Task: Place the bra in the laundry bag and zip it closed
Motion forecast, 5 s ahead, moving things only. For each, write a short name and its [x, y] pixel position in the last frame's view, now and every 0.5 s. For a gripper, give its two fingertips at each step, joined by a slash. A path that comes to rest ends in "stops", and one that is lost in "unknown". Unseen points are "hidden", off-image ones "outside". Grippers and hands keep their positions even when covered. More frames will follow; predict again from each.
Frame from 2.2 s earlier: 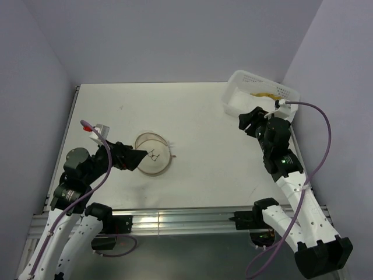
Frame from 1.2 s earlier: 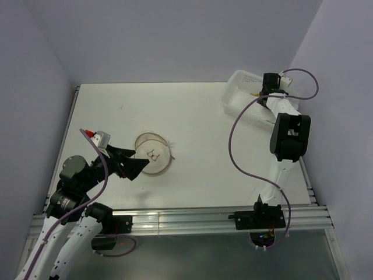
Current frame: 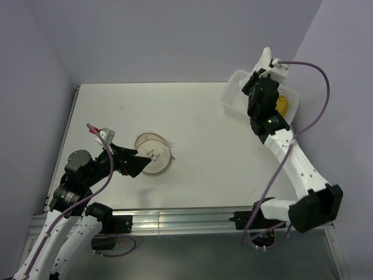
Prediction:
white bra: [256, 76] [230, 128] [223, 148] [223, 148] [223, 148] [222, 148] [218, 144] [202, 146] [188, 141] [190, 134] [195, 140]
robot's left gripper: [137, 151]/[150, 158] [143, 151]/[155, 157] [154, 150]/[165, 151] [187, 145]/[200, 145] [192, 147]/[201, 148] [202, 147]/[202, 147] [204, 131]/[204, 131] [195, 112]/[195, 112] [183, 110]/[183, 110] [188, 110]/[188, 110] [182, 110]/[191, 113]
robot's right gripper: [254, 77]/[254, 77] [233, 139]/[239, 142] [225, 136]/[231, 138] [236, 131]/[241, 132] [233, 138]/[238, 139] [227, 138]/[232, 139] [216, 140]/[226, 140] [205, 130]/[214, 123] [193, 131]/[202, 117] [182, 125]/[196, 113] [189, 112]/[189, 112]

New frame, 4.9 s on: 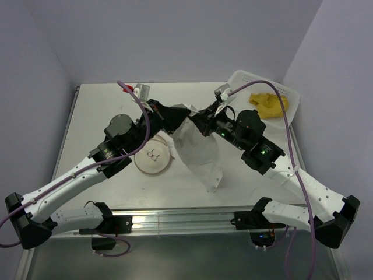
white bra: [197, 147] [190, 123] [186, 122] [183, 122] [185, 136] [185, 152] [180, 146] [179, 152] [183, 151] [186, 148] [190, 145]
robot's left gripper: [188, 109]/[189, 110] [156, 128]/[167, 135] [170, 136]/[182, 146] [175, 137]/[175, 137] [175, 129]/[175, 129] [172, 123]/[172, 123] [174, 131]/[174, 131] [173, 131]/[173, 131] [174, 129]/[174, 129] [154, 129]/[166, 129] [134, 165]/[142, 161]
robot's right gripper: [189, 114]/[189, 113] [193, 102]/[193, 102] [190, 99]/[190, 99] [191, 100]/[191, 100] [201, 134]/[201, 119] [204, 154]/[206, 126] [188, 138]/[196, 121] [184, 151]/[187, 136] [181, 154]/[184, 141] [183, 143]/[183, 143] [191, 142]/[191, 141]

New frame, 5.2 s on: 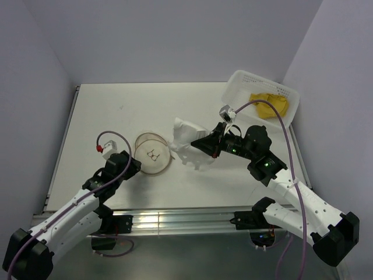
white bra: [192, 144] [192, 145] [194, 143] [203, 136] [207, 135] [203, 135] [196, 129] [178, 110] [168, 134] [163, 148] [162, 152]
round mesh laundry bag: [153, 153] [154, 151] [153, 145] [160, 143] [166, 143] [166, 143] [167, 142] [172, 143] [171, 145] [168, 150] [168, 153]
robot's left gripper: [133, 167]/[139, 163] [140, 165]/[140, 165] [149, 143]/[149, 143] [170, 140]/[182, 140] [134, 133]/[139, 130] [134, 146]/[139, 143] [139, 138]/[139, 138] [150, 136]/[150, 136] [149, 141]/[149, 141] [150, 139]/[150, 139] [151, 138]/[151, 138]
robot's right gripper: [191, 142]/[192, 142] [191, 143]/[191, 143] [191, 141]/[192, 141] [206, 138]/[206, 138] [209, 135]/[209, 134] [207, 135]/[207, 135] [198, 126]/[198, 126] [177, 108]/[177, 108] [164, 134]/[164, 134] [155, 149]/[155, 149] [153, 153]/[154, 153]

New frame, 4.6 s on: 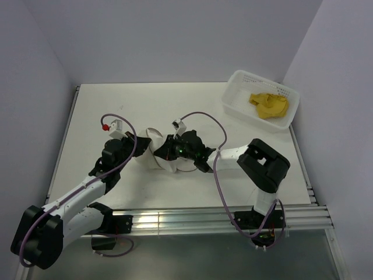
white bra: [161, 151] [162, 153] [160, 149] [159, 148] [160, 151] [167, 157] [167, 157] [167, 157] [171, 154] [170, 153] [173, 156]
round mesh laundry bag: [167, 152] [168, 153] [168, 149] [168, 149] [169, 151] [174, 156] [177, 156] [177, 156] [184, 150] [179, 145] [180, 146]
robot's left gripper: [150, 139]/[150, 139] [154, 141]/[154, 141] [161, 156]/[161, 156] [162, 158]/[162, 158] [160, 157]/[160, 157] [157, 158]/[157, 158] [156, 158]/[156, 158] [157, 159]/[157, 159] [156, 158]/[156, 158] [157, 146]/[157, 146] [161, 141]/[161, 141]
robot's right gripper: [155, 153]/[155, 153] [154, 153]/[154, 153] [157, 154]/[157, 154] [159, 148]/[160, 148] [158, 148]/[170, 151] [165, 147]/[181, 148] [202, 146]/[209, 147] [211, 156]/[217, 156] [219, 147]/[219, 147] [209, 121]/[209, 121] [212, 118]/[212, 118]

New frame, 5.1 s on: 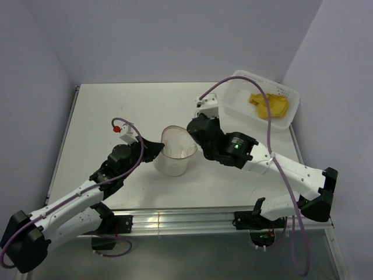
white bra: [174, 157] [166, 155] [154, 154] stops
yellow bra: [270, 105] [270, 105] [270, 105] [270, 105] [270, 105] [270, 106] [269, 102] [265, 73] [231, 142] [229, 150] [229, 150]
round mesh laundry bag: [181, 146] [174, 147] [166, 146] [165, 150] stops
robot's left gripper: [163, 144]/[163, 144] [147, 145]/[147, 145] [129, 146]/[136, 141] [115, 137]/[127, 131] [112, 143]/[128, 142] [113, 144]/[129, 145] [114, 145]/[130, 145] [114, 145]/[130, 146] [132, 142]/[145, 143] [180, 152]/[188, 155] [221, 150]/[229, 155]
robot's right gripper: [206, 123]/[206, 123] [201, 130]/[201, 130] [197, 130]/[197, 130] [208, 113]/[222, 116] [256, 91]/[268, 99] [261, 99]/[273, 106] [264, 107]/[264, 107] [269, 59]/[269, 59] [234, 128]/[247, 136] [247, 132]/[257, 138] [263, 139]/[266, 141]

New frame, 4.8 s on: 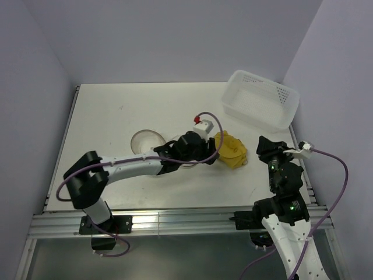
yellow bra: [229, 150] [230, 150] [228, 150] [218, 150] [198, 147] [188, 167] [192, 167] [190, 148] [191, 151] [192, 154] [190, 158]
robot's left gripper: [209, 151]/[218, 155] [235, 148]/[244, 156] [237, 154]/[237, 154] [230, 140]/[230, 140] [200, 131]/[200, 131] [186, 155]/[186, 155] [190, 154]/[189, 158] [159, 133]/[165, 152] [165, 141]/[177, 155] [169, 150]/[182, 166] [169, 149]/[183, 165]
robot's right gripper: [261, 136]/[265, 139] [272, 140]/[274, 141] [265, 140]/[266, 141] [243, 138]/[248, 140] [220, 141]/[229, 127] [210, 161]/[208, 136] [202, 157]/[202, 157] [199, 142]/[199, 142] [198, 146]/[198, 146] [195, 150]/[195, 150] [194, 153]/[194, 153]

